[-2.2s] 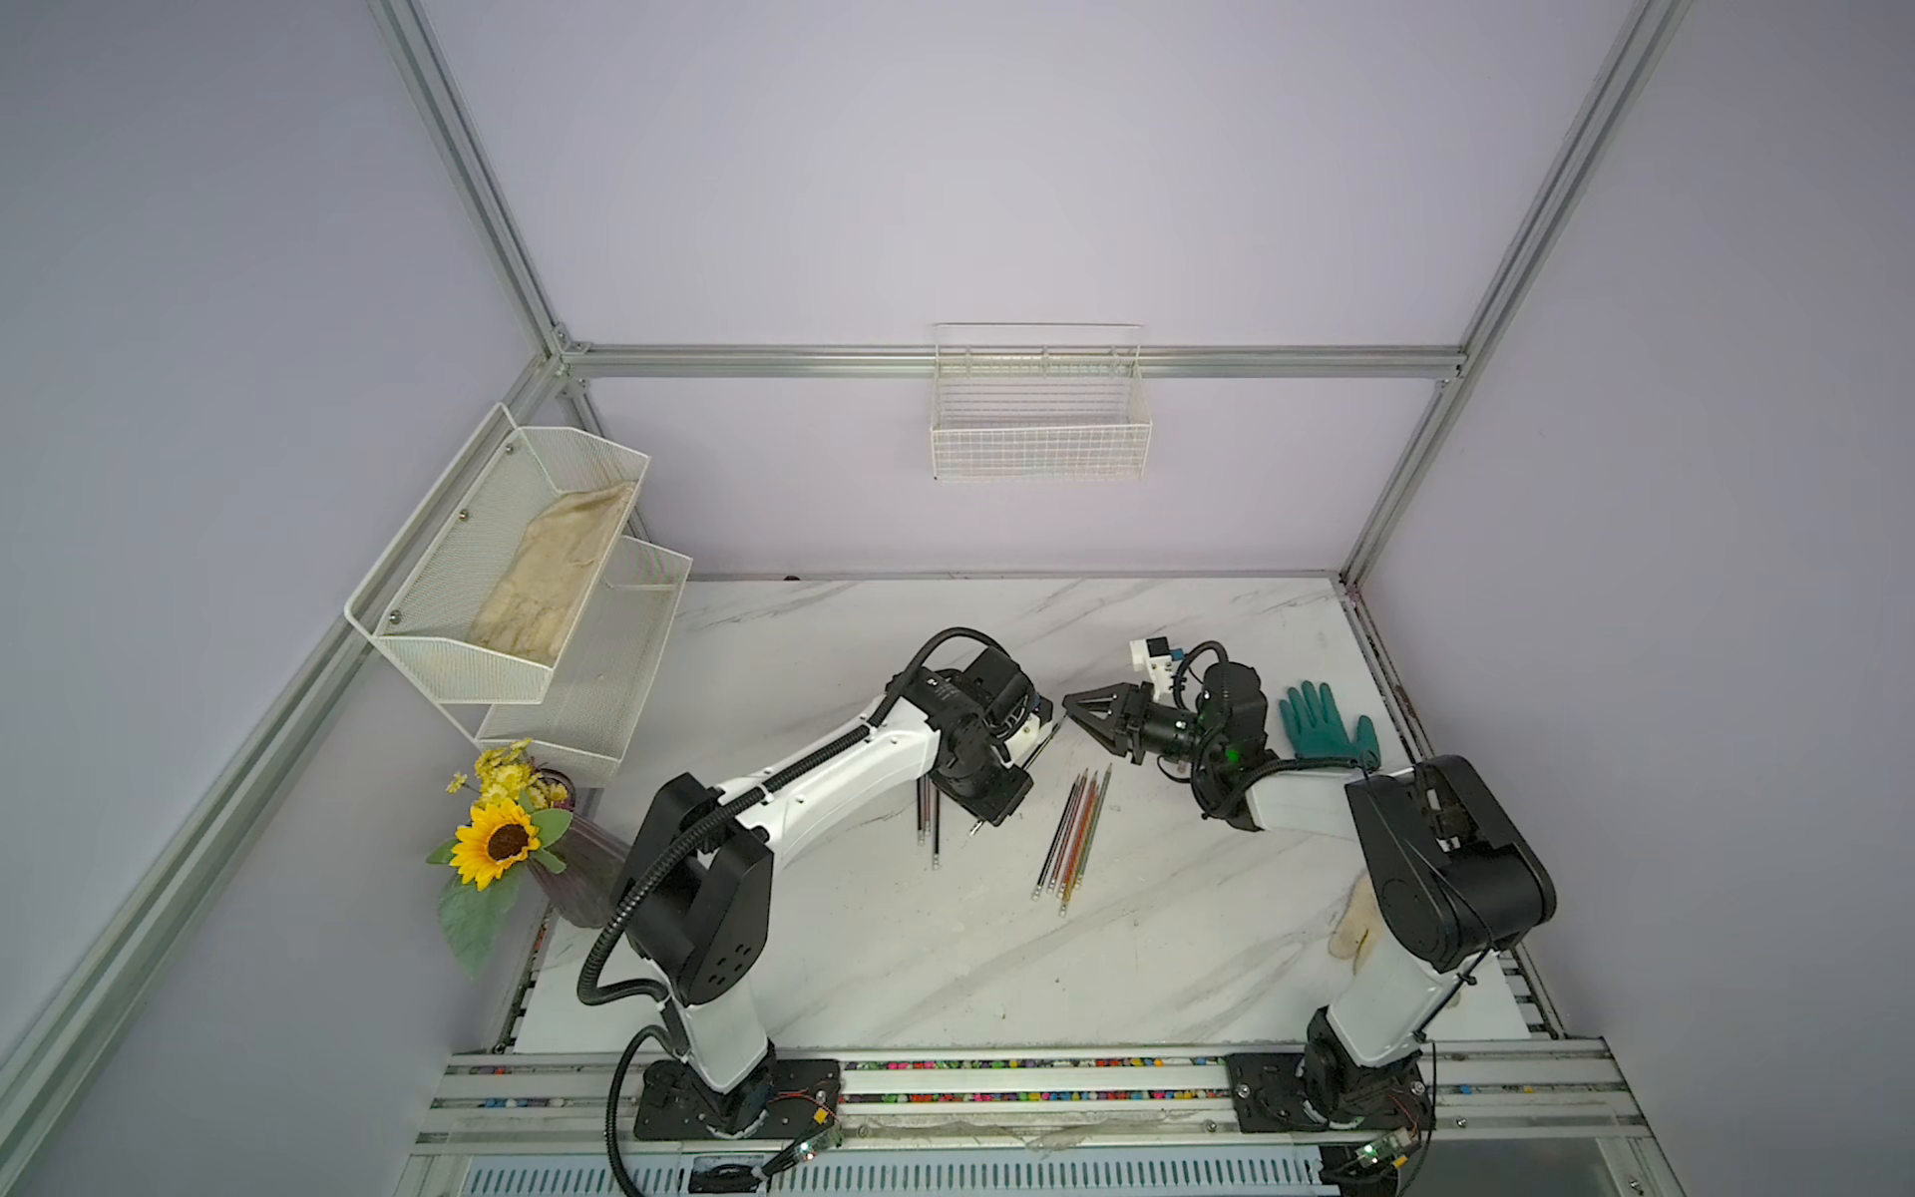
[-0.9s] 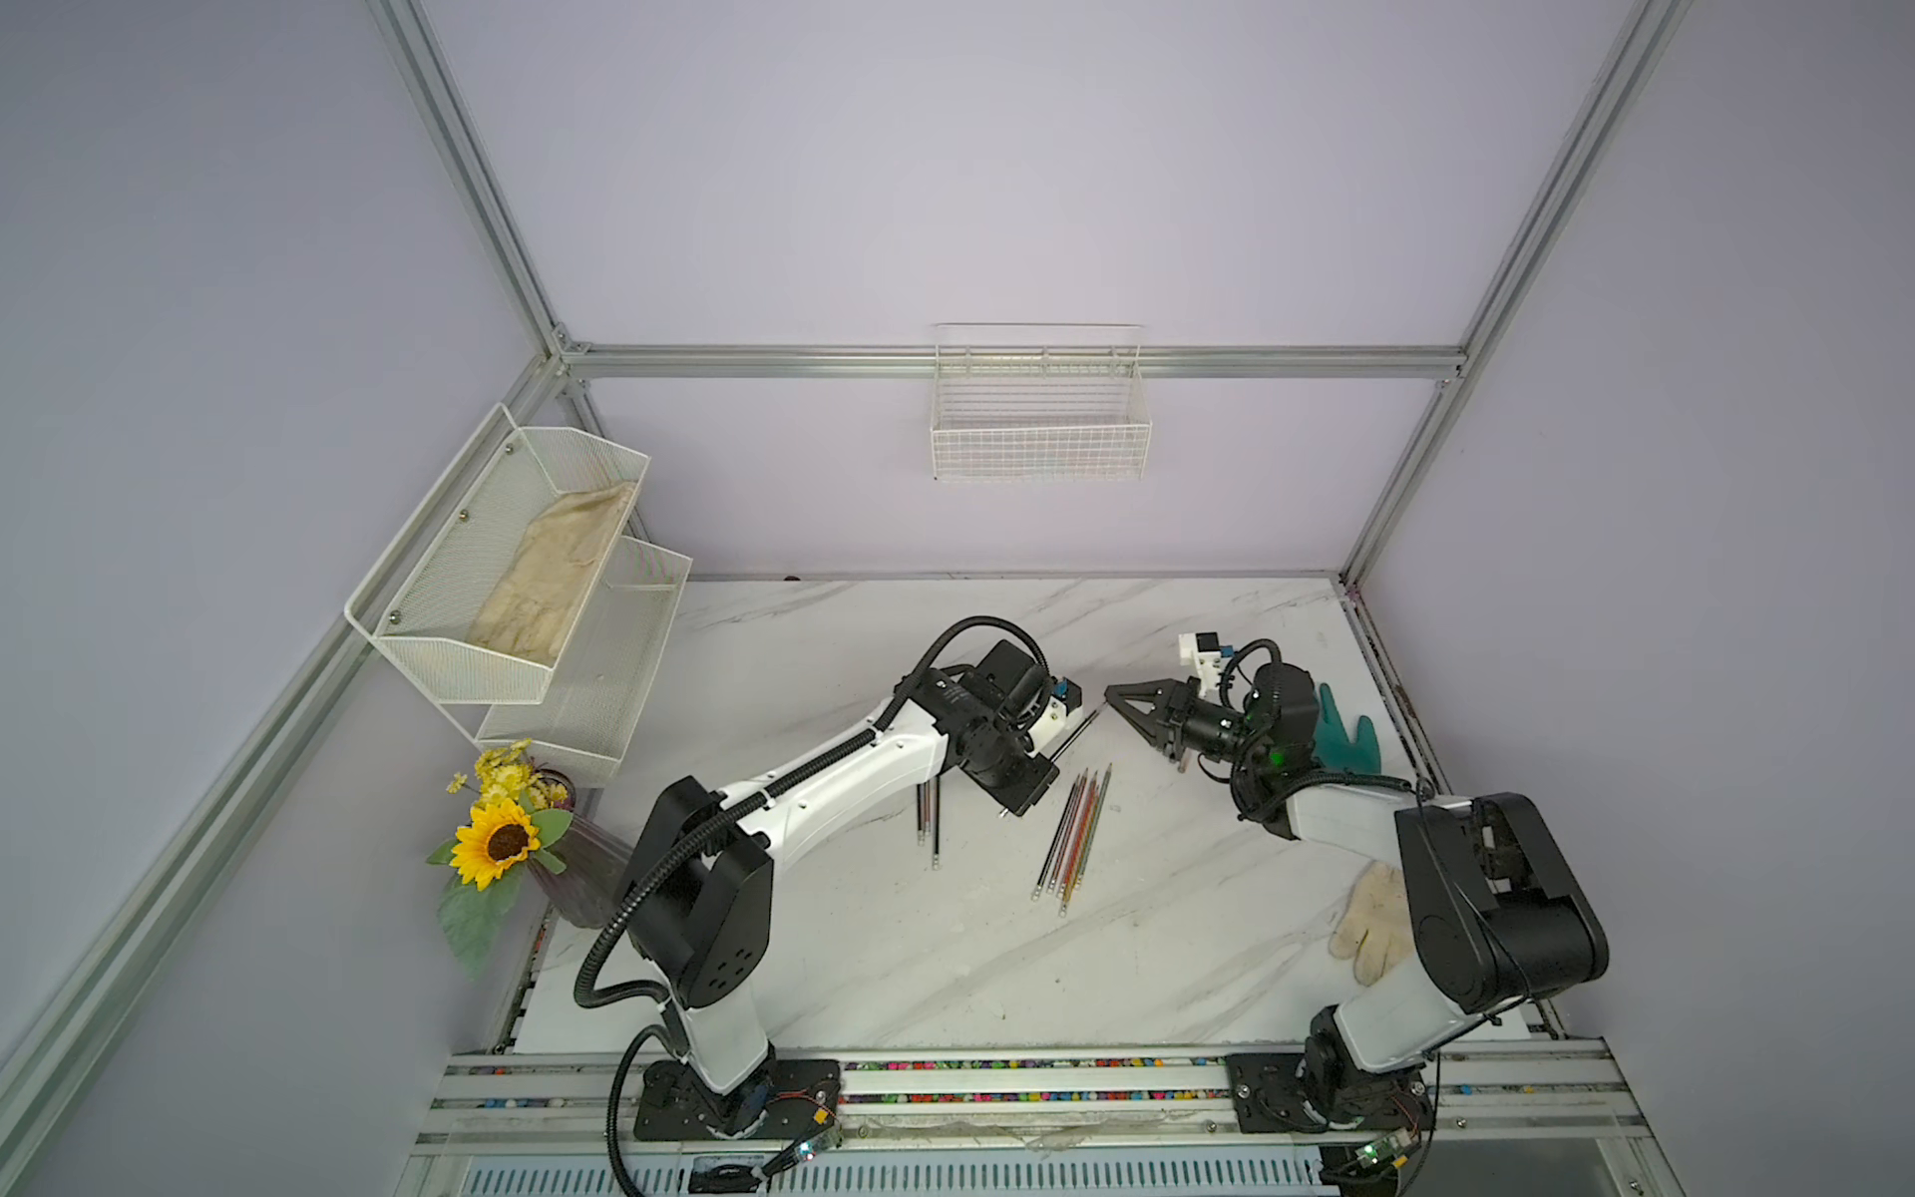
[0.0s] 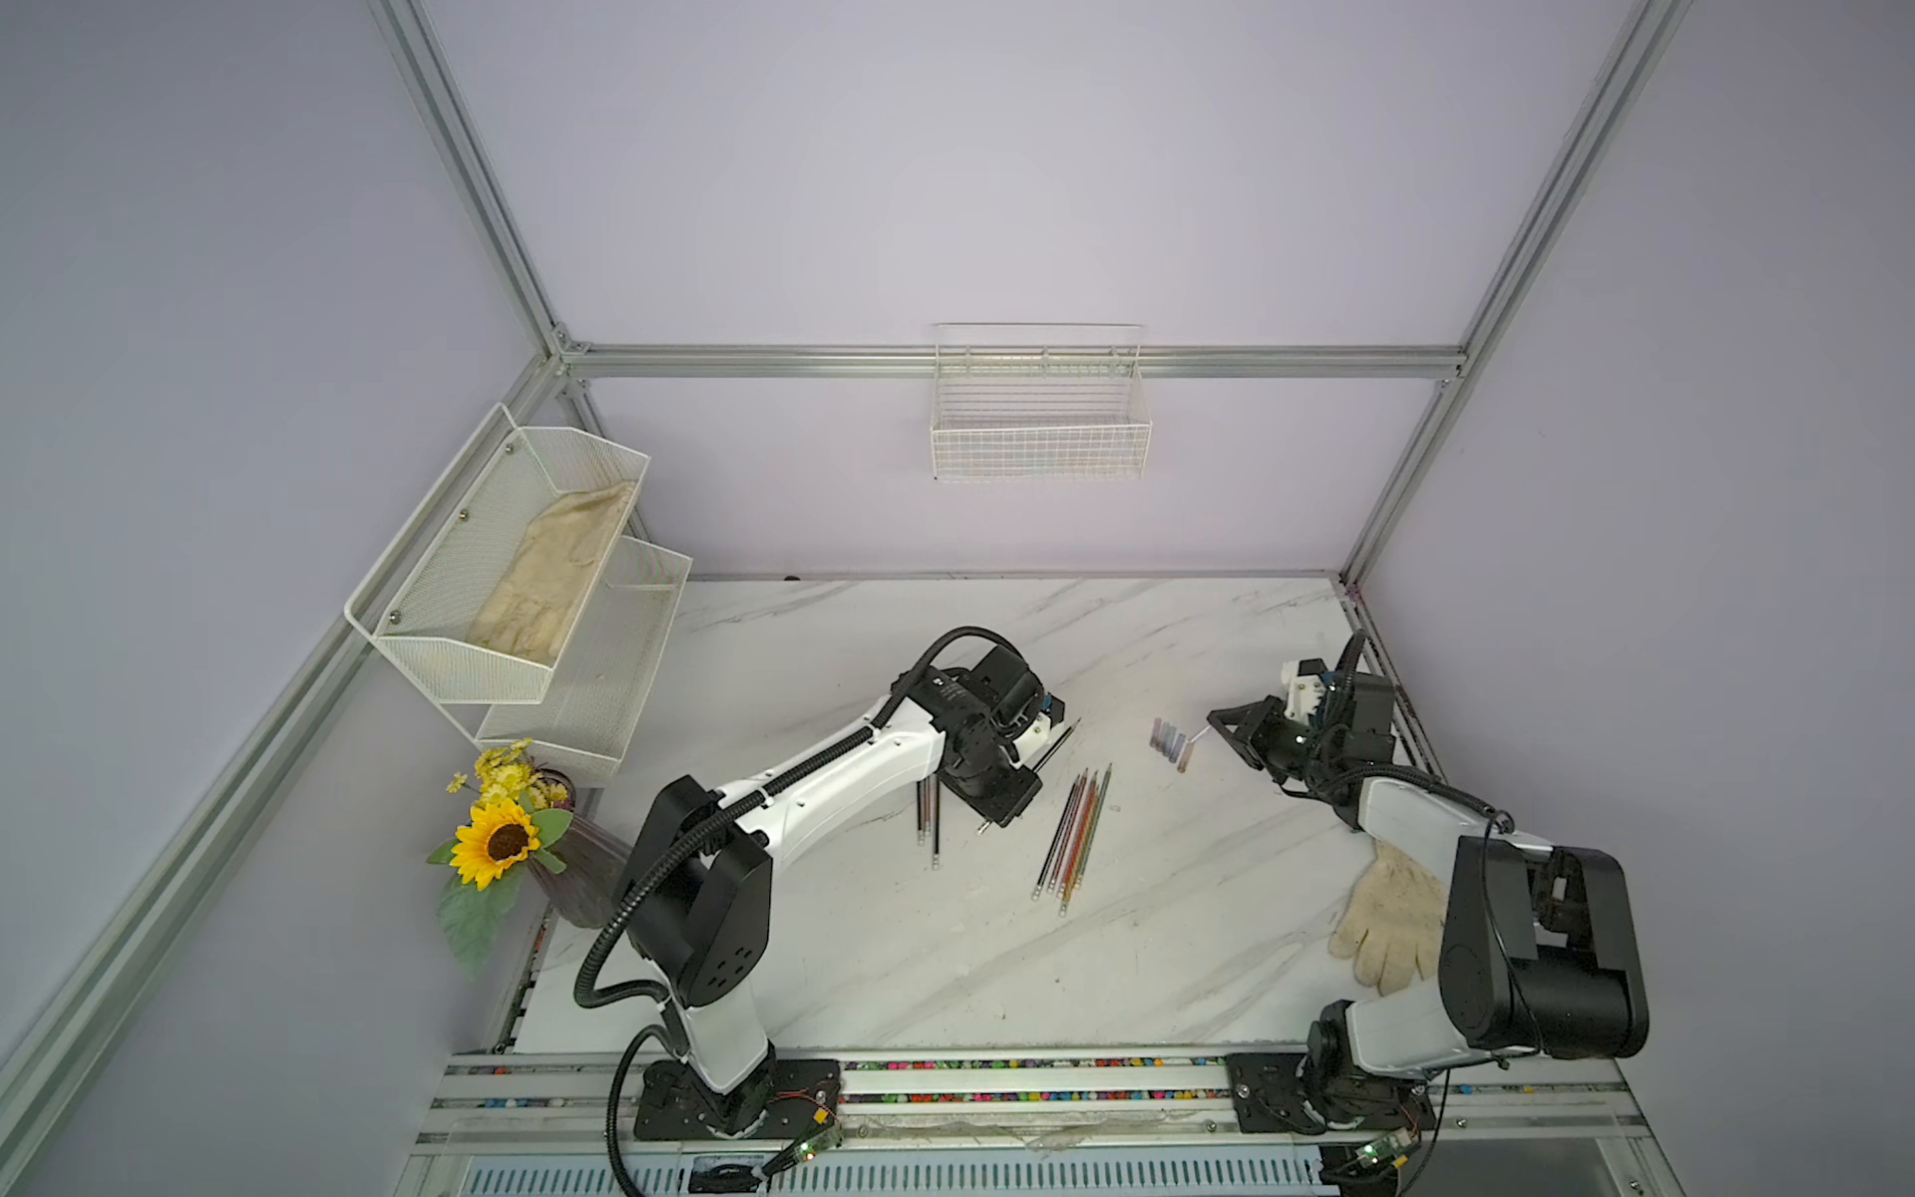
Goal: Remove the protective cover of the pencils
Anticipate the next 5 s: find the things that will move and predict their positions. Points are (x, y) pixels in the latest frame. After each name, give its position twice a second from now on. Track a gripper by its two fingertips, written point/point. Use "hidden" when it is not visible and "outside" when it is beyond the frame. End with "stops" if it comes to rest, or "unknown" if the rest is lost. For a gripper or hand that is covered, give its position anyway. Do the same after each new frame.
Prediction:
dark pencil 1: (1026, 778) (1026, 778) (1029, 787) (1029, 799) (1033, 801) (1037, 803) (1041, 805) (1047, 816) stops
translucent bluish pencil cap: (1200, 730) (1203, 781) (1200, 781) (1188, 763) stops
robot's left gripper: (1014, 809)/(1015, 810) (1013, 813)/(1014, 814) (1014, 821)/(1015, 822) (1016, 832)/(1018, 833) (1028, 831)/(1030, 832) (1033, 837)/(1035, 838) (1034, 838)/(1038, 839) (1031, 838)/(1037, 841) (1029, 833)/(1035, 835) (940, 819)/(947, 820) (929, 841)/(935, 841)
robot's right gripper: (1211, 716)/(1215, 720) (1216, 767)/(1219, 772) (1211, 763)/(1217, 774) (1215, 740)/(1226, 758) (1251, 743)/(1274, 757) stops

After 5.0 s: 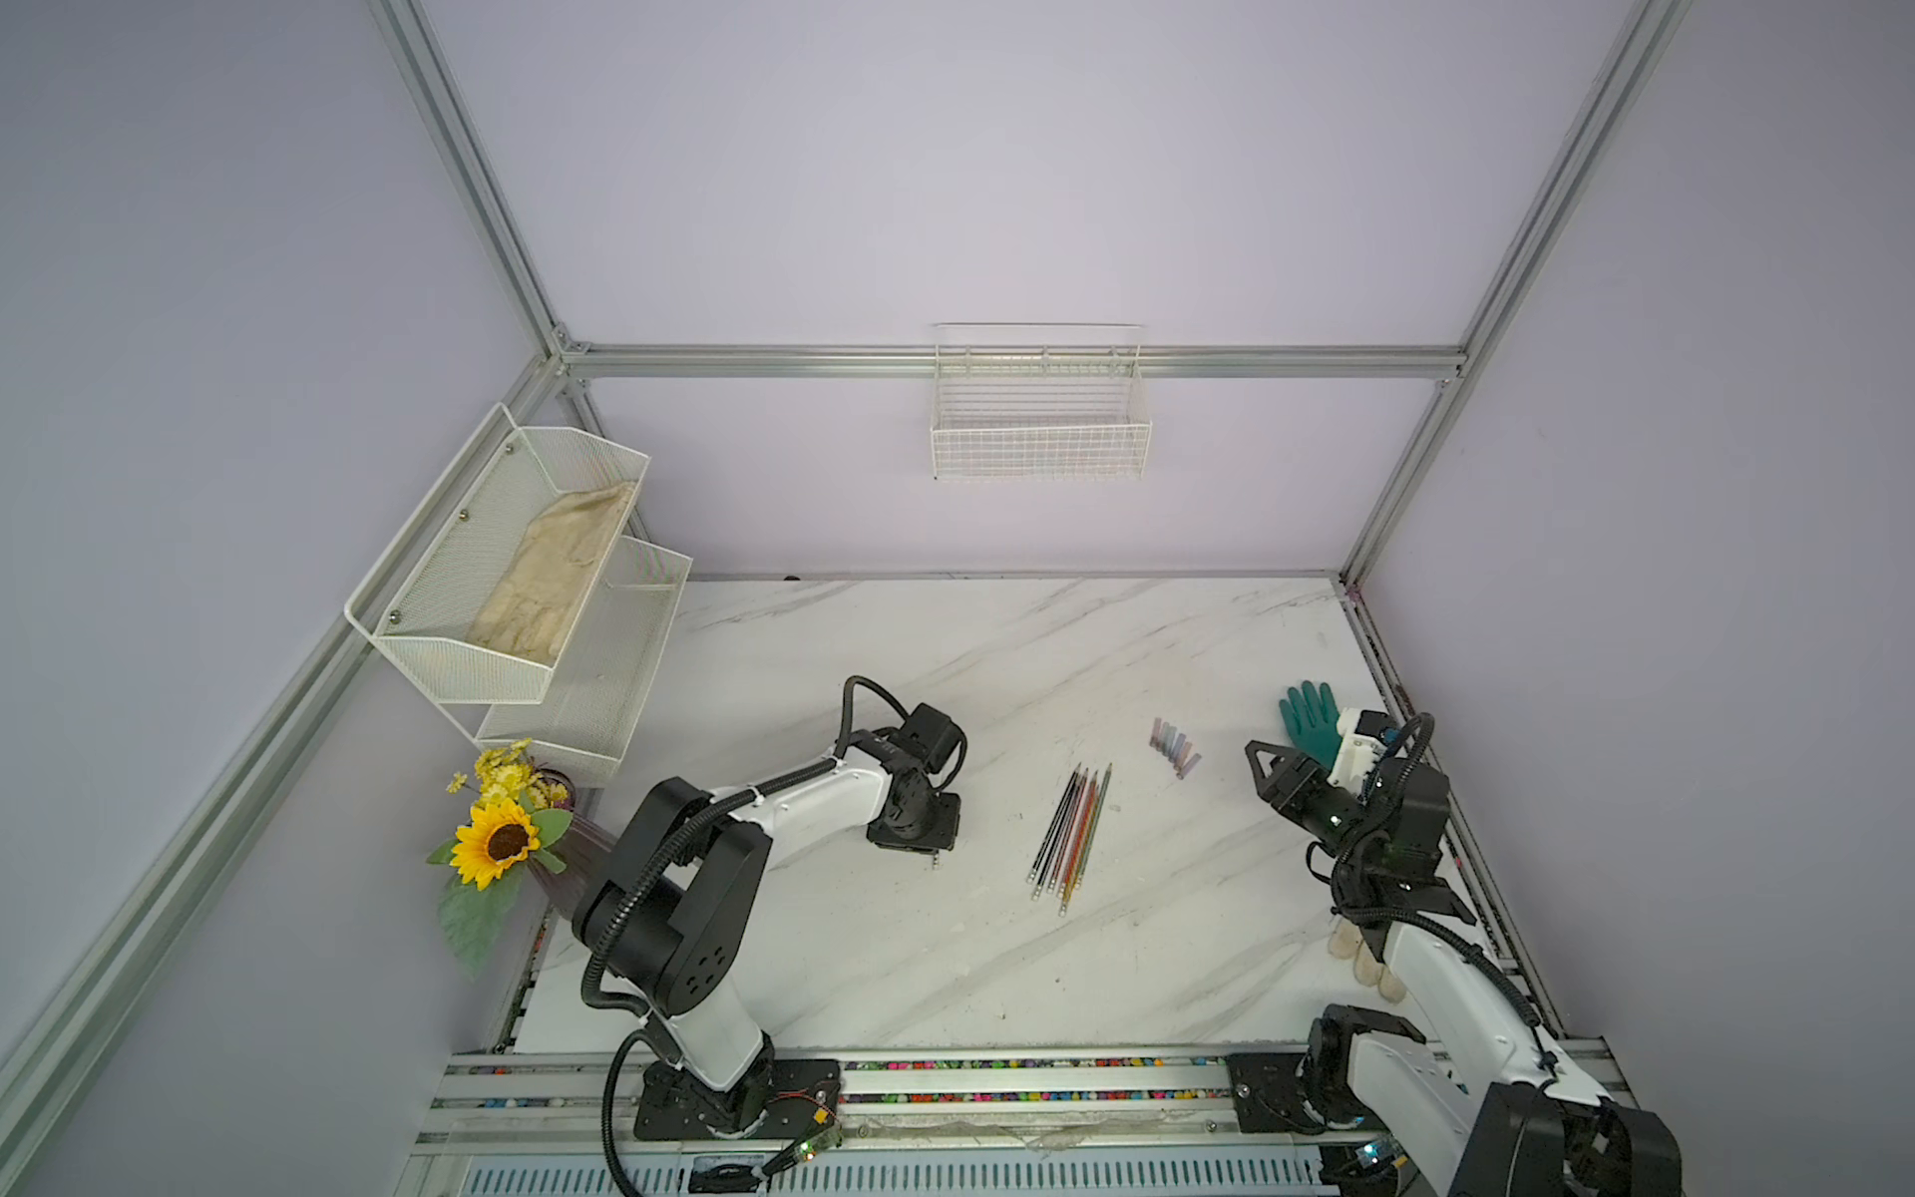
robot's left gripper: (929, 841)/(935, 841) (935, 844)/(940, 844) (941, 849)/(944, 849) (945, 840)/(945, 840) (954, 819)/(965, 821) (943, 827)/(958, 830) (942, 838)/(956, 841) (949, 840)/(951, 840) (947, 835)/(948, 835) (965, 821)/(965, 821) (947, 814)/(965, 818)
robot's right gripper: (1248, 746)/(1272, 761) (1248, 746)/(1272, 761) (1248, 746)/(1272, 761) (1248, 746)/(1272, 762) (1237, 752)/(1260, 767) (1235, 754)/(1259, 770) (1237, 750)/(1261, 765) (1236, 751)/(1260, 767) (1236, 750)/(1260, 765) (1077, 776)/(1095, 786) (1062, 734)/(1080, 740)

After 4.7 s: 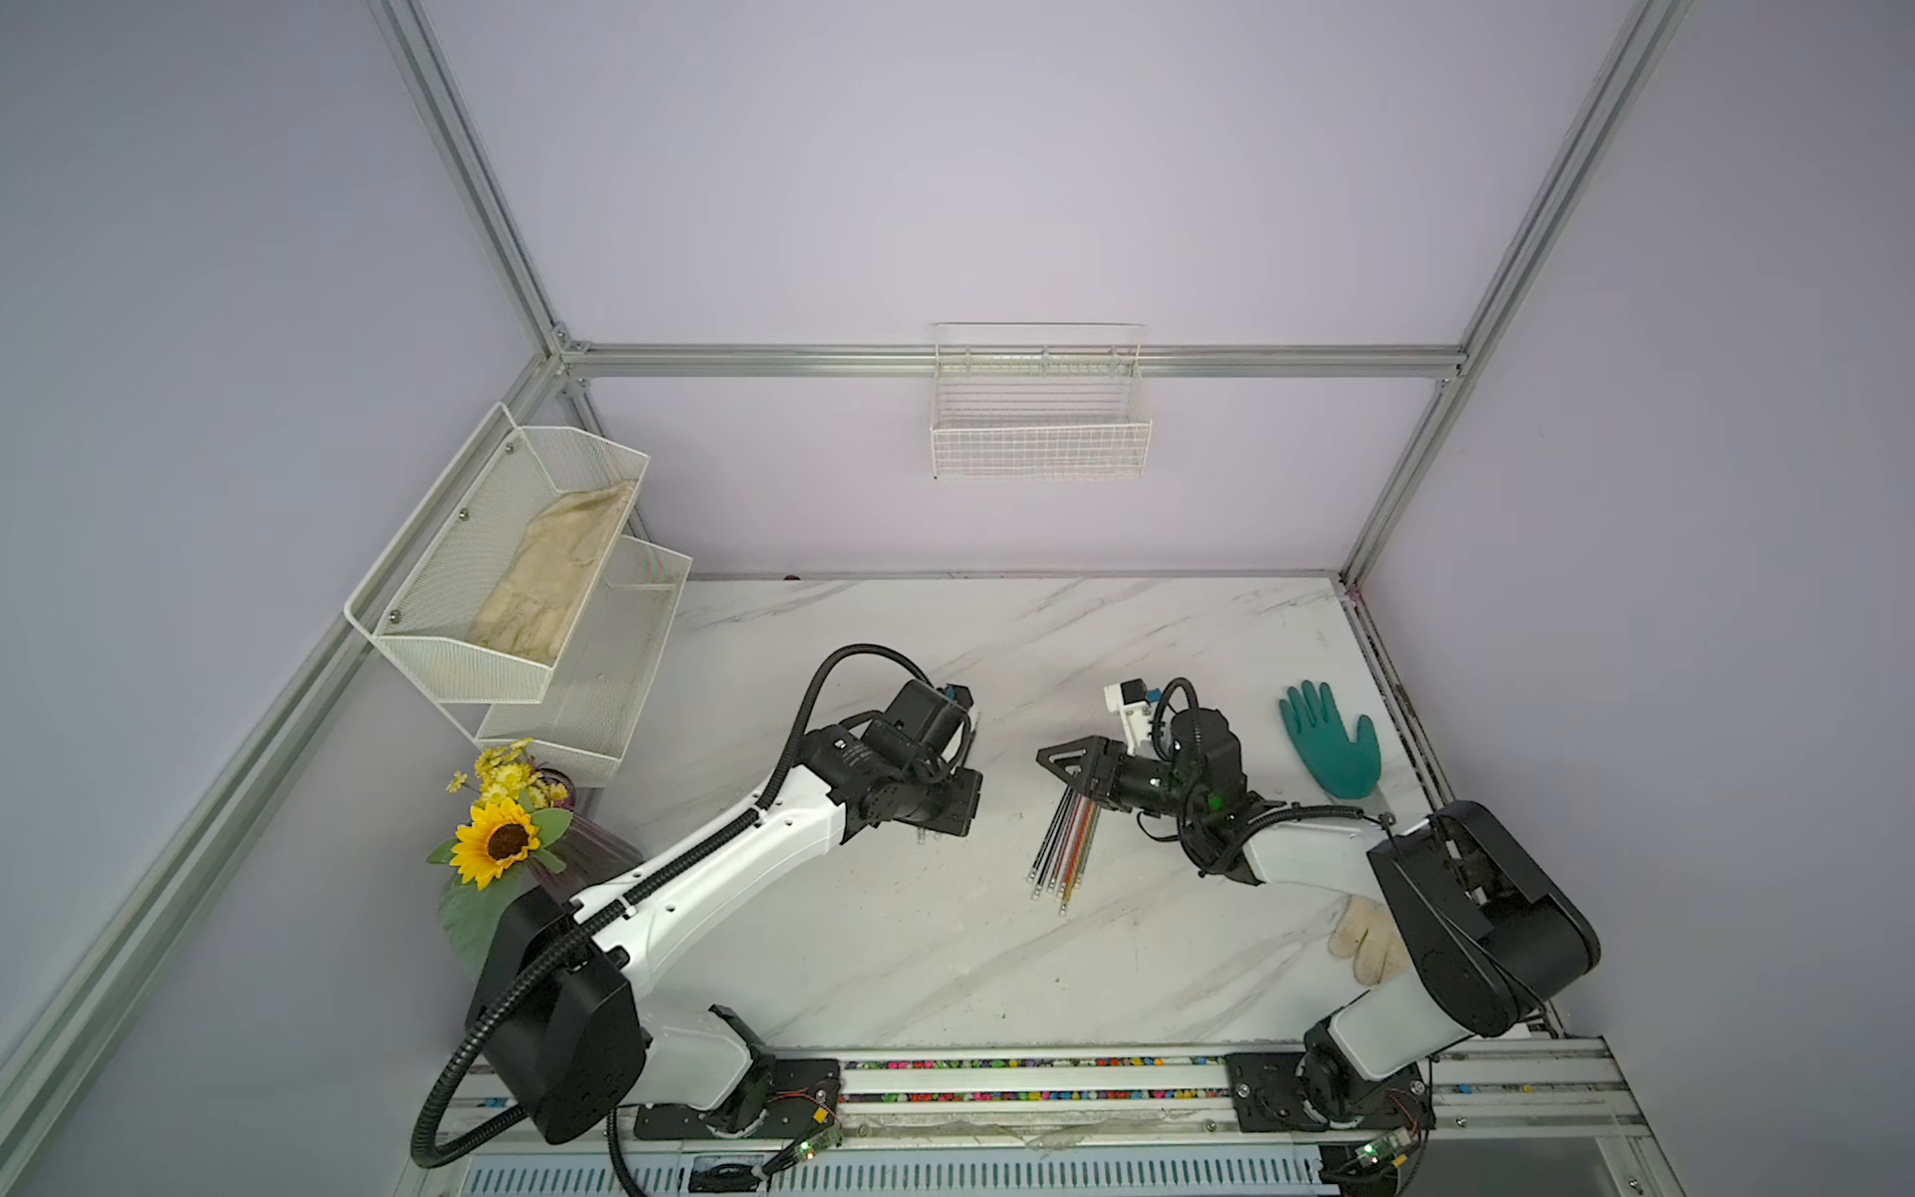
dark pencil 2: (946, 778) (935, 785) (910, 785) (881, 776) (845, 768) (819, 766) (794, 763) (772, 760) (778, 758) (793, 754) (805, 749)
robot's left gripper: (963, 805)/(966, 805) (934, 827)/(951, 831) (945, 810)/(959, 814) (888, 781)/(902, 781) (841, 779)/(862, 775) (816, 798)/(838, 793) (781, 783)/(804, 774) (727, 821)/(739, 812) (749, 802)/(766, 791) (773, 773)/(796, 758) (802, 767)/(822, 758)
robot's right gripper: (1039, 756)/(1054, 767) (1107, 731)/(1131, 735) (1171, 768)/(1199, 778) stops

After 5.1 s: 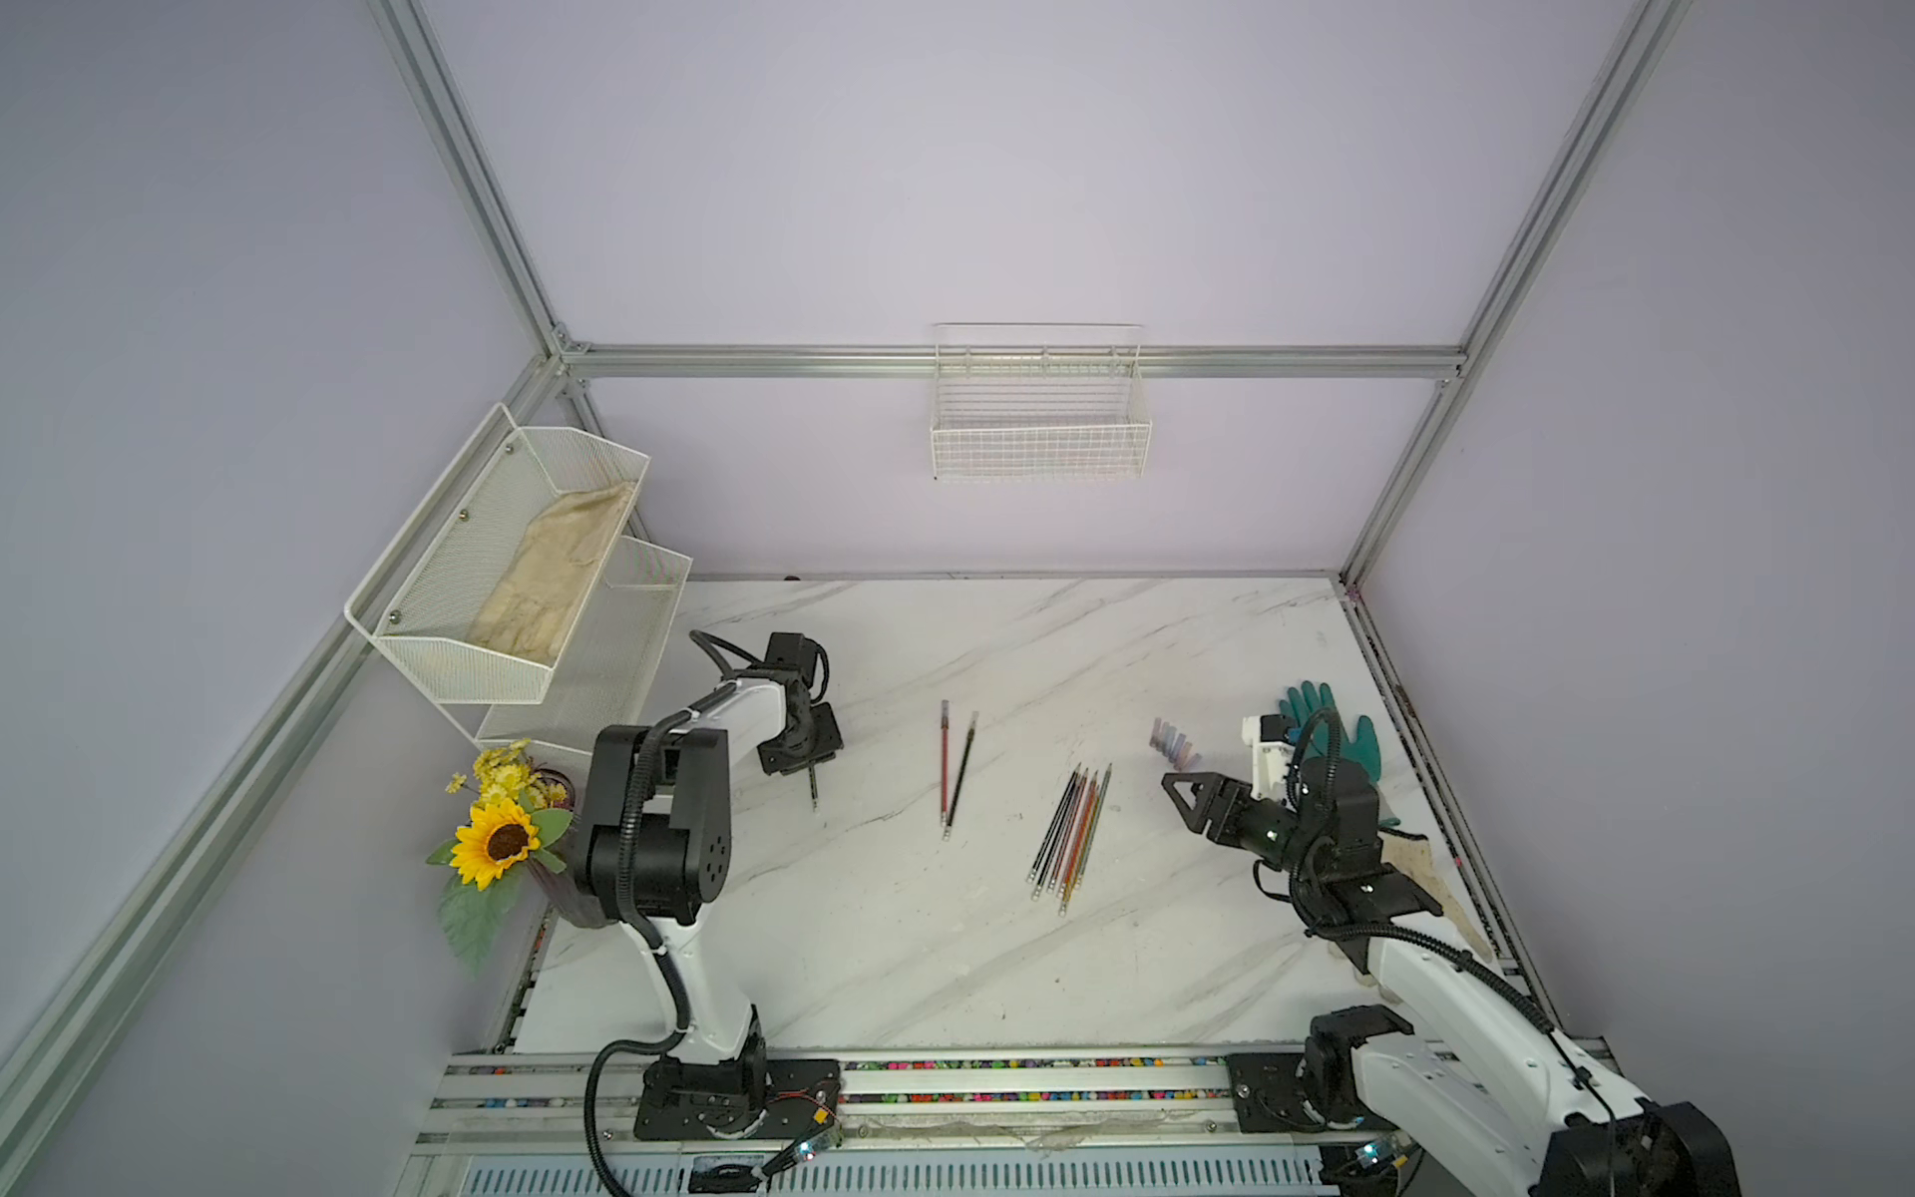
dark pencil 2: (808, 748) (813, 745) (879, 744) (954, 743) (1003, 767) (1014, 796) stops
robot's left gripper: (806, 762)/(823, 756) (814, 763)/(822, 762) (827, 765)/(827, 765) (944, 738)/(945, 738) (1007, 787)/(1007, 787) (1017, 799)/(1017, 799) stops
robot's right gripper: (1165, 779)/(1193, 786) (1166, 777)/(1194, 783) (1166, 778)/(1194, 784) (1105, 791)/(1126, 797) (1065, 743)/(1080, 749) (1049, 736)/(1063, 746) (1038, 734)/(1042, 738) (1040, 724)/(1042, 727) (1039, 708)/(1042, 711) (1041, 703)/(1049, 712) (1068, 710)/(1081, 719)

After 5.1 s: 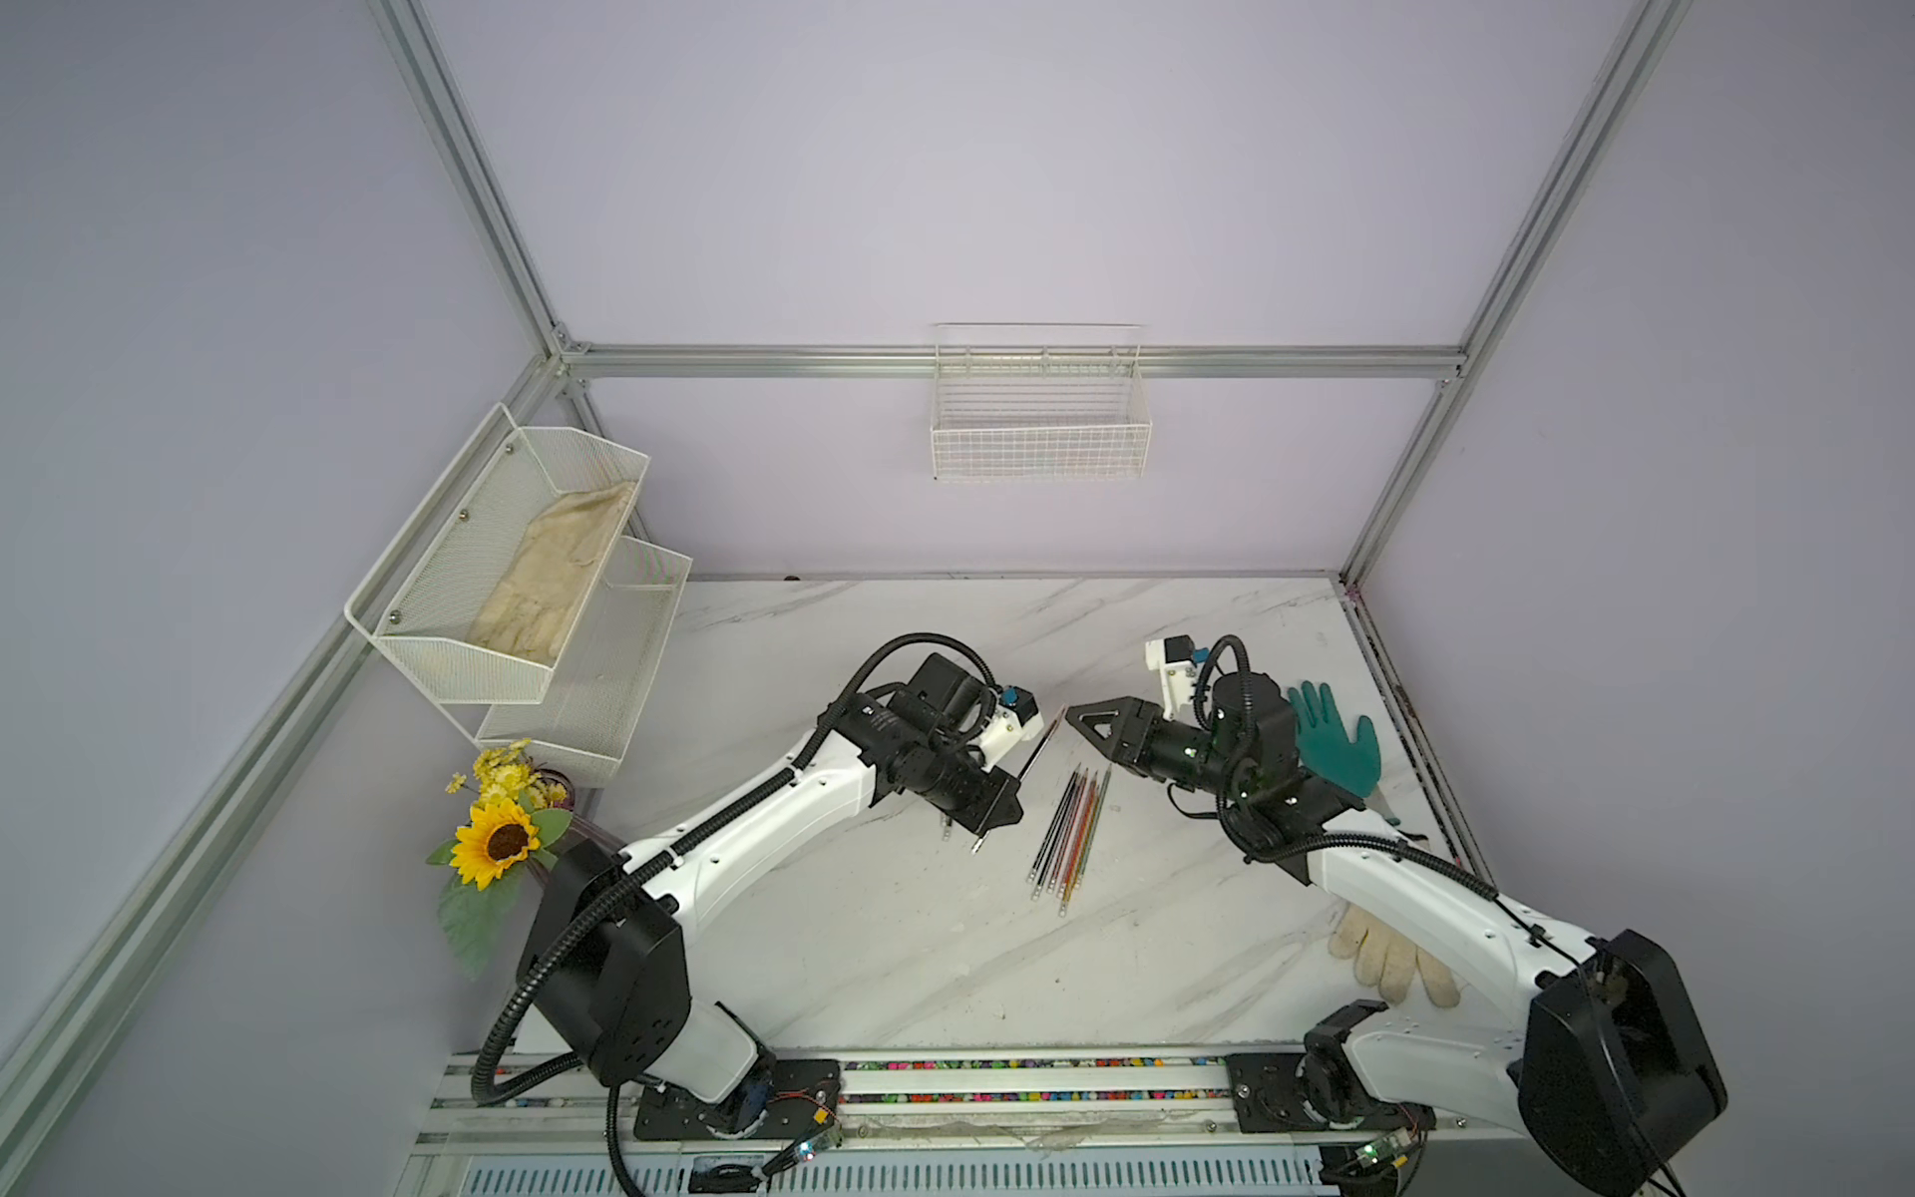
translucent pinkish pencil cap: (1056, 724) (1056, 730) (1056, 728) (1061, 721) (1128, 676) (1193, 716) (1206, 772) (1203, 790) (1188, 784) stops
robot's right gripper: (1068, 713)/(1081, 722) (1058, 715)/(1066, 722) (1057, 712)/(1062, 717) (1061, 709)/(1065, 712) (1125, 667)/(1128, 671) (1212, 678)/(1215, 682) (1215, 757)/(1219, 761) (1212, 775)/(1217, 782) stops

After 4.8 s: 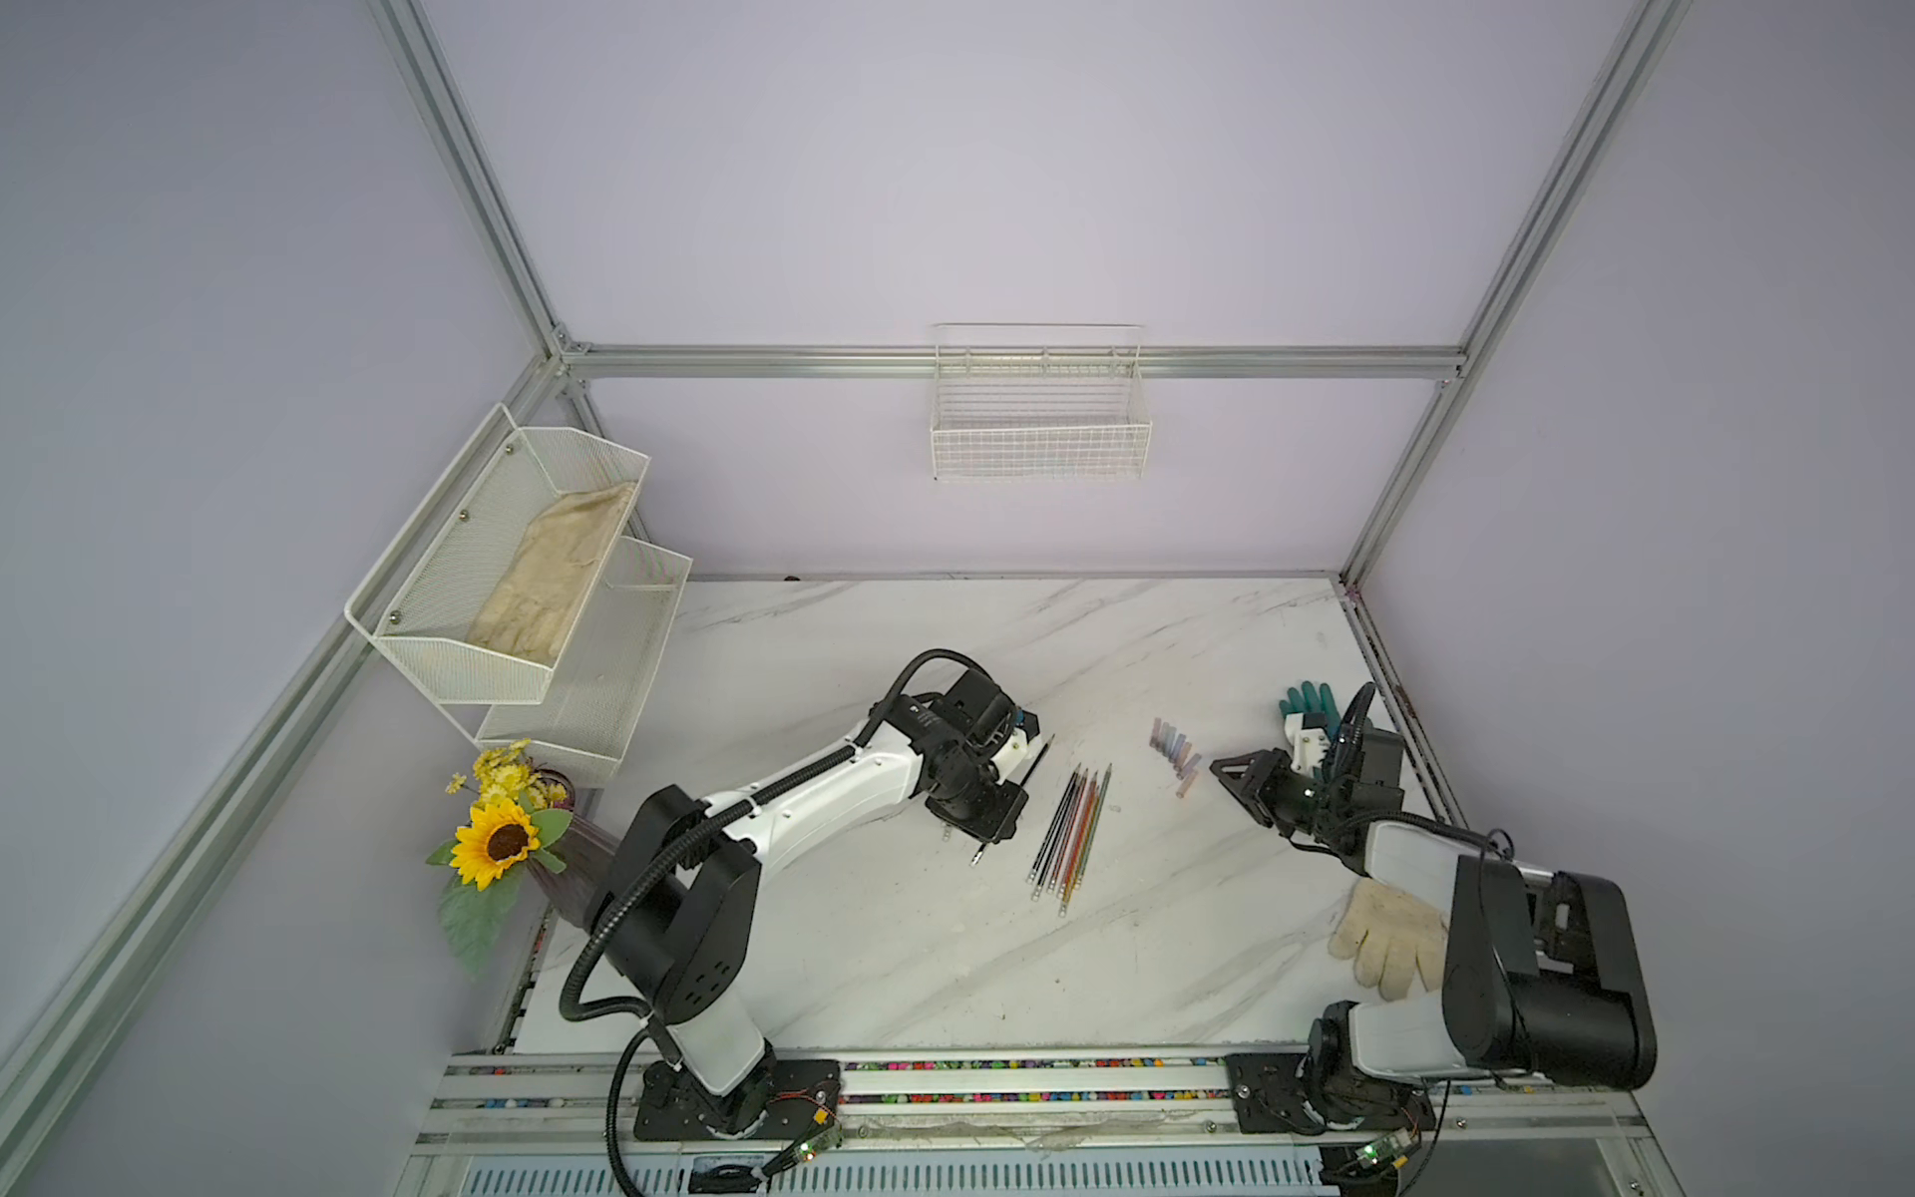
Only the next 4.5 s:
dark pencil 2: (1011, 799) (1011, 817) (1024, 824) (1038, 838) stops
robot's left gripper: (1010, 831)/(1012, 832) (1012, 849)/(1014, 850) (1012, 844)/(1019, 847) (1008, 839)/(1016, 841) (950, 782)/(963, 785) (928, 783)/(940, 785) (935, 789)/(947, 790) (936, 793)/(948, 794) (935, 796)/(945, 798) (923, 798)/(930, 800)

